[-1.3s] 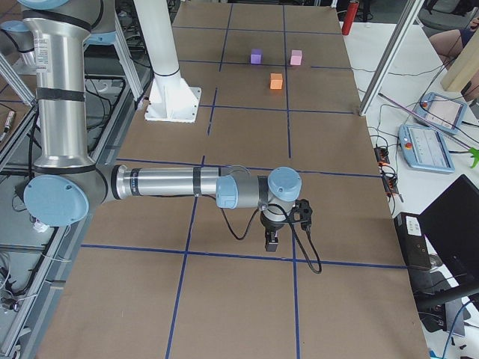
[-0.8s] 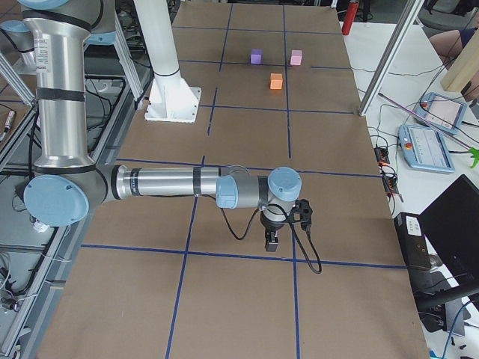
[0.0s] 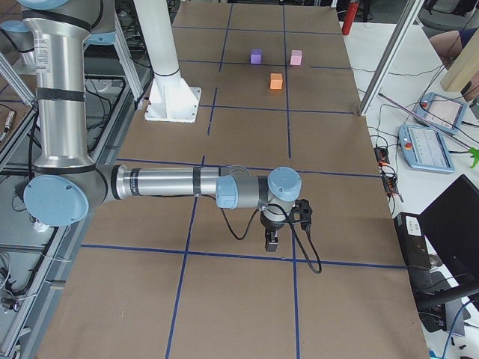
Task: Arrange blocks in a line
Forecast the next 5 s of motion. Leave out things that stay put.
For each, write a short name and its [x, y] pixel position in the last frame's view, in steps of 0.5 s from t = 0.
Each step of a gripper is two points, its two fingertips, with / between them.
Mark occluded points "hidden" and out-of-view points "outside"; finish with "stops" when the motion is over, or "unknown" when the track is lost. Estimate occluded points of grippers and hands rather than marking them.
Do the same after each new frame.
orange block: [276, 82] [276, 82] [276, 82] [276, 82] [276, 82] [276, 82] [276, 82] [277, 77] [279, 69] [280, 61] [279, 53]
right gripper: outside outside outside [276, 68]/[276, 62] [277, 77]/[277, 70] [277, 82]/[277, 76] [277, 84]/[277, 78] [278, 81]/[278, 75] [279, 73]/[279, 67] [281, 65]/[281, 59] [280, 56]/[280, 51]

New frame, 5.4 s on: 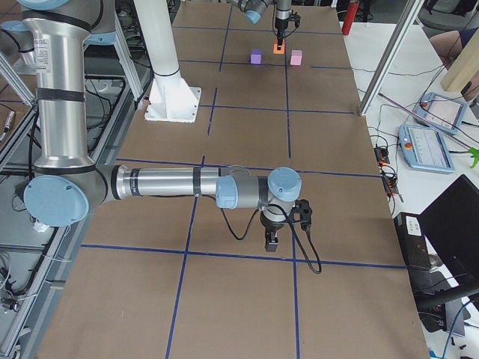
orange block: [278, 47] [278, 52] [278, 55] stops
right gripper: [279, 50]/[279, 46] [279, 55]/[279, 50] [278, 58]/[278, 54] [277, 59]/[277, 55] [277, 60]/[277, 55] [277, 61]/[277, 56] [276, 61]/[276, 56] [277, 60]/[277, 55] [279, 53]/[279, 48] [284, 40]/[284, 35] [286, 20]/[286, 15]

